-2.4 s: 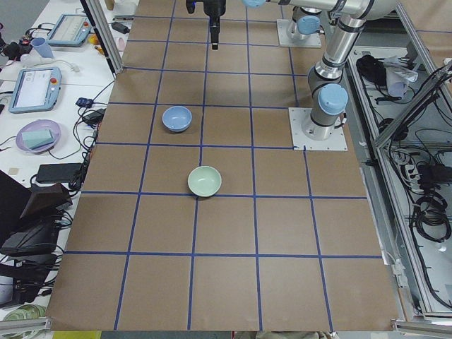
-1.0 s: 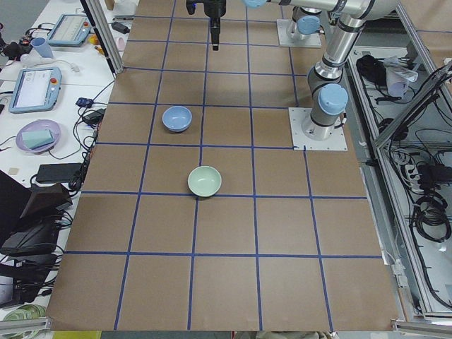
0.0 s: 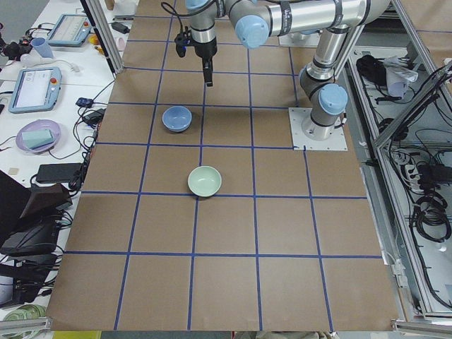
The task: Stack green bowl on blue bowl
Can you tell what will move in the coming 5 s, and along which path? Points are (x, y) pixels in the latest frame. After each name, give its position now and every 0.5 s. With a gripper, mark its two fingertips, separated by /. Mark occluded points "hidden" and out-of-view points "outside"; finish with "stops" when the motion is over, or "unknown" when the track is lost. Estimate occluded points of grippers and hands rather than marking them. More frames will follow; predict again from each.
pale green bowl: (205, 181) (205, 181) (205, 181) (205, 181) (205, 181) (205, 181) (205, 181) (205, 181) (206, 181) (206, 177) (207, 171)
black robot gripper: (209, 86)/(209, 77) (207, 128)/(207, 117) (204, 168)/(205, 156) (202, 183)/(203, 169) (200, 198)/(202, 183) (199, 209)/(201, 192) (200, 210)/(201, 194) (201, 206)/(202, 194) (202, 205)/(203, 194) (203, 201)/(203, 190) (203, 196)/(203, 185)

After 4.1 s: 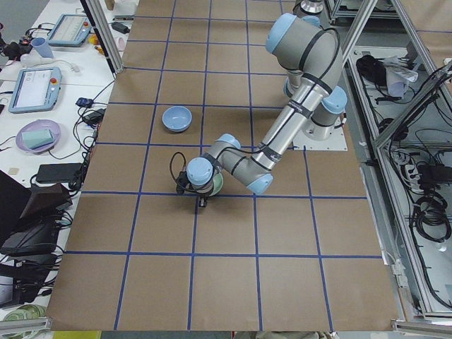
pale green bowl: (206, 181) (207, 175) (207, 169) (199, 152) (188, 131) (179, 113) (174, 108) (173, 110) (175, 115) (176, 118) (176, 119)
black robot gripper: (203, 205)/(203, 194) (203, 200)/(203, 189) (203, 195)/(203, 184) (194, 177)/(195, 167) (184, 154)/(185, 145) (177, 135)/(178, 126) (173, 130)/(174, 122) (172, 128)/(173, 120) (173, 128)/(174, 121) (174, 122)/(175, 114) (175, 114)/(176, 103)

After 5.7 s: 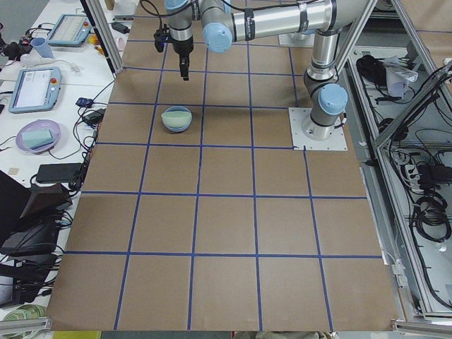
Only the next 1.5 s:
black robot gripper: (185, 81)/(186, 72) (202, 60)/(202, 52) (211, 52)/(211, 44) (214, 49)/(214, 42)

